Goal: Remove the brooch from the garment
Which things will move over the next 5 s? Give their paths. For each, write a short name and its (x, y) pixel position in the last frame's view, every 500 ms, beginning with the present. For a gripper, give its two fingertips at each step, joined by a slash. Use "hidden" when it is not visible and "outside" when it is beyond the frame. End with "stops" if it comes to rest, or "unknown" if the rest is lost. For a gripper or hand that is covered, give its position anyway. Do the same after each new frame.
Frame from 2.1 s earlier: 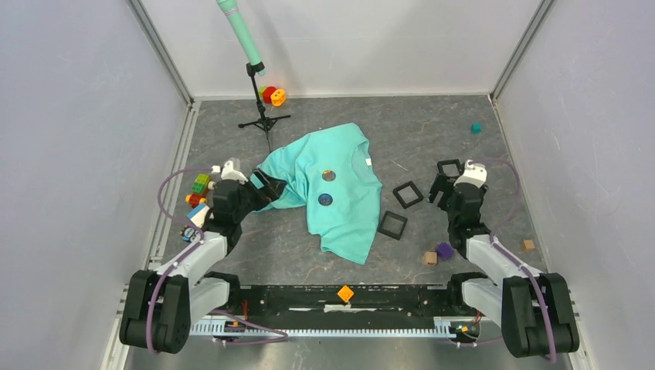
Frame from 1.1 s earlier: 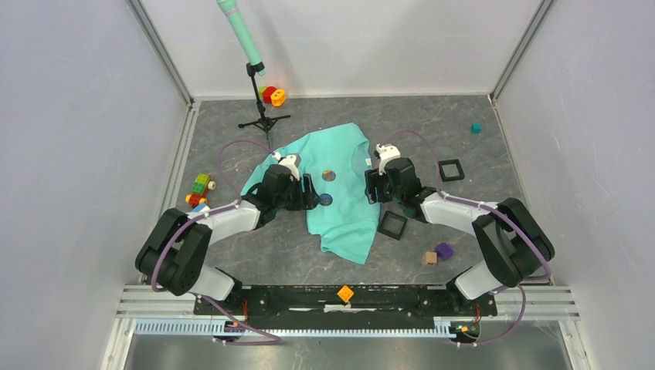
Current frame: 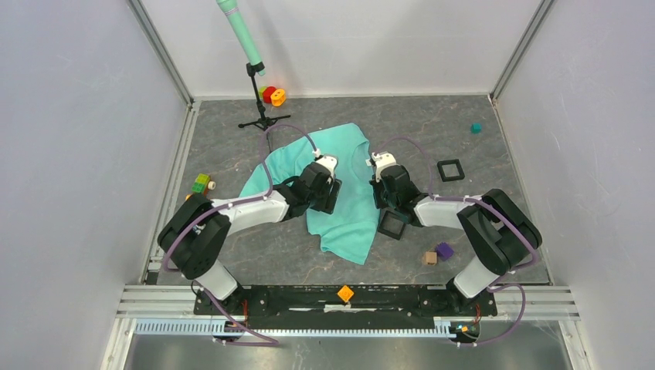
teal shirt: (326, 188) (326, 188) (327, 190) (329, 191) (333, 196) (336, 199) (335, 199) (329, 199) stops
round orange patterned brooch: hidden hidden hidden (337, 177) (343, 184) (347, 188) hidden hidden hidden hidden hidden
robot's left gripper: (314, 195)/(333, 202) (317, 198)/(331, 203) (325, 196)/(336, 201) (335, 192)/(341, 191) (346, 194)/(350, 193) (350, 201)/(356, 198) (334, 195)/(349, 201) (330, 196)/(344, 208) (341, 199)/(349, 208) (351, 198)/(352, 200) (348, 195)/(348, 195)
robot's right gripper: (375, 193)/(375, 193) (375, 191)/(375, 191) (378, 190)/(378, 190) (365, 196)/(382, 185) (352, 207)/(363, 193) (352, 204)/(352, 203) (350, 203)/(350, 203) (350, 204)/(350, 204) (350, 204)/(350, 204) (350, 204)/(350, 204) (348, 205)/(353, 198)

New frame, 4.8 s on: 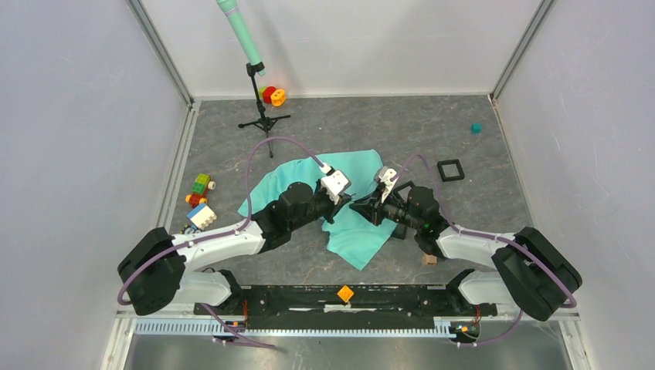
round blue brooch with white back: (349, 198) (347, 195) (342, 196) (340, 192) (340, 190) (339, 191) (338, 191) (336, 191) (337, 193) stops
robot's left gripper: (350, 197)/(350, 197) (340, 194)/(340, 194) (337, 192)/(337, 192) stops
robot's right gripper: (350, 205)/(350, 204) (350, 203)/(368, 185) (350, 202)/(366, 186) (337, 201)/(344, 192) (340, 194)/(342, 189) (341, 192)/(342, 190) (339, 191)/(340, 190) (337, 192)/(337, 191) (330, 202)/(335, 193) (334, 206)/(341, 194) (339, 204)/(341, 200)

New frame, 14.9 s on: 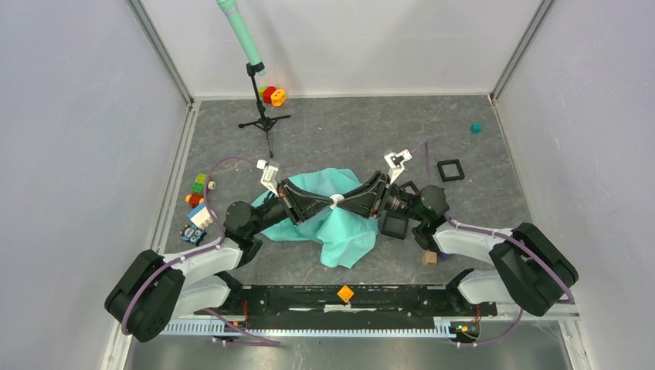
round blue brooch with white back: (336, 200) (336, 199) (335, 200) (333, 200) (332, 200) (331, 200) (329, 200) (332, 200) (332, 201) (326, 200) (318, 199)
robot's left gripper: (332, 199)/(332, 199) (332, 197)/(332, 197) (332, 199)/(332, 199) (332, 200)/(332, 200) (330, 198)/(330, 198) (328, 200)/(328, 200) (327, 200)/(327, 200) (331, 198)/(331, 198) (329, 199)/(329, 199) (326, 198)/(326, 198) (317, 198)/(317, 198)
robot's right gripper: (337, 203)/(338, 198) (337, 203)/(337, 200) (336, 204)/(336, 204) (333, 207)/(333, 206) (332, 205)/(332, 204) (330, 205)/(331, 205) (328, 205)/(328, 204) (331, 205)/(332, 205) (333, 209)/(342, 199) (339, 210)/(339, 210) (349, 172)/(349, 172)

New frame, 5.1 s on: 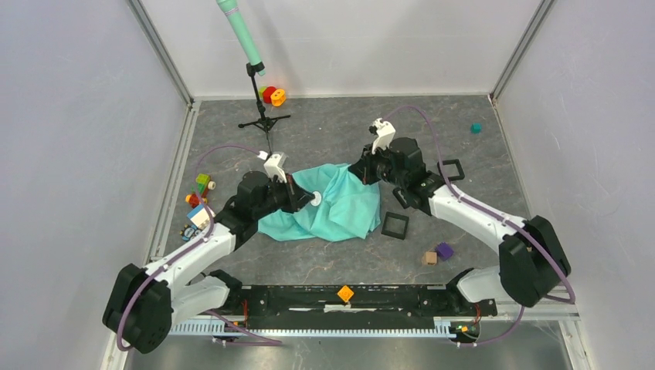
robot's left gripper: (313, 195)/(313, 195) (304, 184)/(304, 184) (315, 191)/(315, 191) stops
robot's right gripper: (350, 167)/(350, 167) (340, 128)/(340, 128) (352, 196)/(369, 183) (342, 207)/(349, 195) (330, 207)/(335, 194) (326, 198)/(329, 190) (325, 196)/(327, 191) (322, 195)/(324, 191) (330, 190)/(333, 185) (328, 198)/(330, 191) (324, 196)/(325, 190)

